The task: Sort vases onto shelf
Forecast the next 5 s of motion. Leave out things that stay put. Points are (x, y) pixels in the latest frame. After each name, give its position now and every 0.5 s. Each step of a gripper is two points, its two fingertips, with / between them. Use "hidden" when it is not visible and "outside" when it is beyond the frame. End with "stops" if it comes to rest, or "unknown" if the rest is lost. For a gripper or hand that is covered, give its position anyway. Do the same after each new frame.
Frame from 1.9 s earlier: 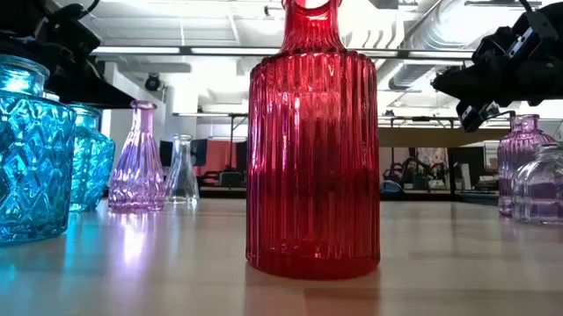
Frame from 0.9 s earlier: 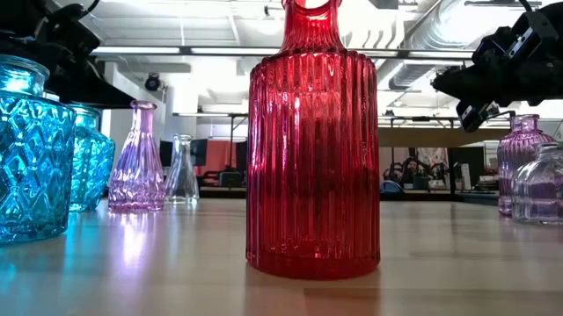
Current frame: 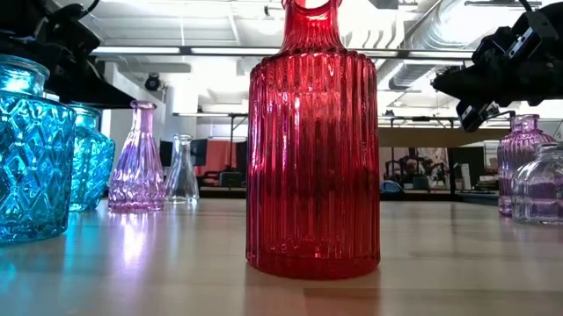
robot's right gripper: (434, 86)/(434, 86) (434, 85)/(434, 85) (434, 85)/(434, 85) (434, 86)/(434, 86) (434, 84)/(434, 84) (432, 85)/(432, 85) (430, 86)/(430, 86) (429, 61)/(429, 61) outside outside outside

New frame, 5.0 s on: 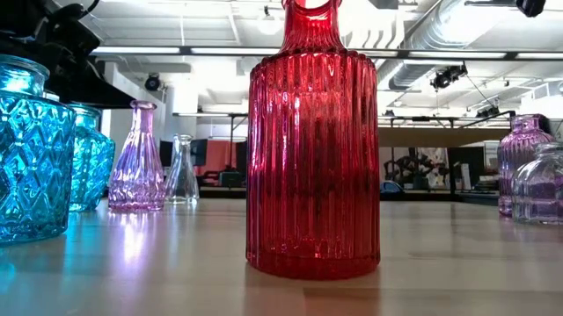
robot's right gripper: outside (475, 22)/(475, 22) (493, 52)/(493, 52) (513, 72)/(513, 72) (532, 64)/(532, 64) (542, 69)/(542, 69) (531, 72)/(539, 74) (527, 82)/(537, 82) (524, 89)/(534, 91) (529, 104)/(539, 107) (527, 109)/(536, 111)

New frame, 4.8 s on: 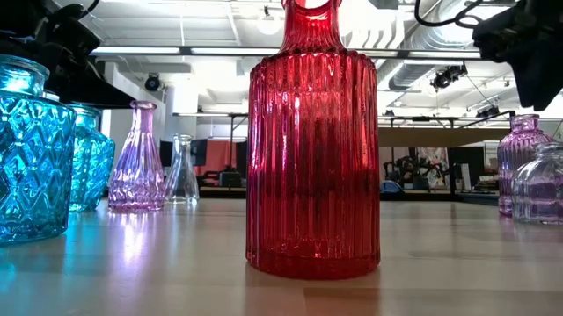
purple ribbed glass vase: (527, 169) (524, 168) (522, 168) (526, 168) (524, 155) (508, 127) (488, 95) (471, 80) (456, 88) (441, 97) (439, 100)
robot's right gripper: (529, 107)/(538, 109) (524, 114)/(534, 115) (520, 131)/(530, 132) (527, 131)/(529, 131) (525, 115)/(525, 115) (506, 75)/(506, 75) (485, 54)/(485, 54) (484, 34)/(484, 34) (474, 42)/(474, 42) (447, 71)/(447, 71) (443, 77)/(443, 77)

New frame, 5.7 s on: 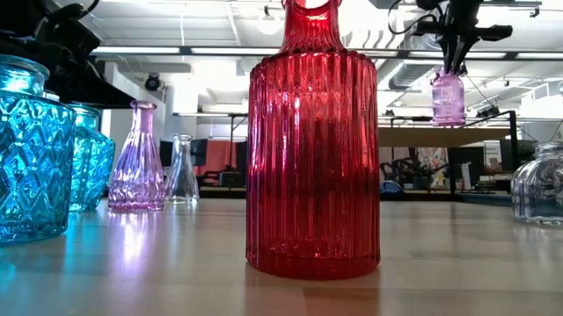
purple ribbed glass vase: (448, 98) (443, 99) (436, 104) (436, 107) (436, 108) (436, 108) (435, 110) stops
robot's right gripper: (450, 74)/(450, 74) (446, 76)/(446, 76) (439, 82)/(439, 82) (439, 83)/(439, 83) (438, 86)/(438, 86) (436, 86)/(440, 86) (437, 89)/(441, 89) (436, 89)/(440, 89) (434, 87)/(438, 87) (434, 86)/(438, 86) (434, 73)/(438, 73)

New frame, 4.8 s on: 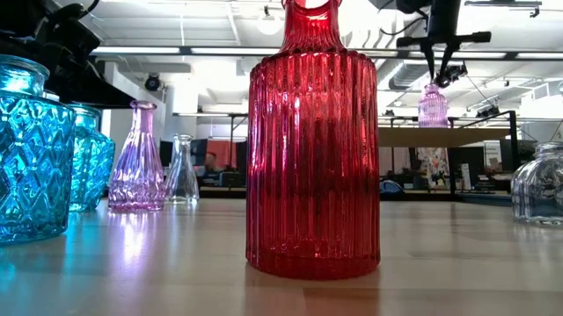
robot's right gripper: (434, 80)/(438, 80) (426, 61)/(429, 61) (402, 44)/(406, 46) (374, 48)/(379, 50) (345, 70)/(349, 72) (326, 67)/(331, 70) (334, 63)/(338, 66) (343, 59)/(347, 61) (343, 59)/(347, 61) (357, 57)/(361, 60) (377, 72)/(380, 75)

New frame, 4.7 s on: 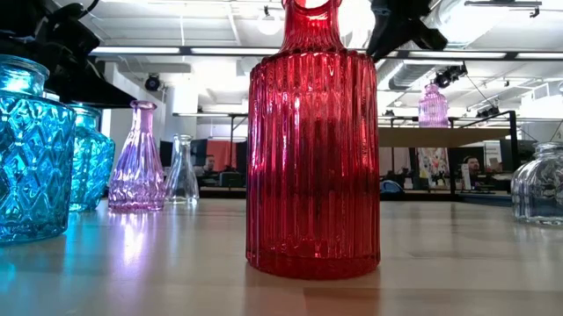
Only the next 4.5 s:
robot's right gripper: (368, 60)/(371, 63) (375, 83)/(378, 86) (361, 96)/(364, 100) (351, 110)/(357, 119) (331, 125)/(338, 134) (329, 129)/(336, 139) (328, 133)/(336, 142) (321, 138)/(328, 148) (325, 143)/(325, 143) (325, 143)/(325, 143)

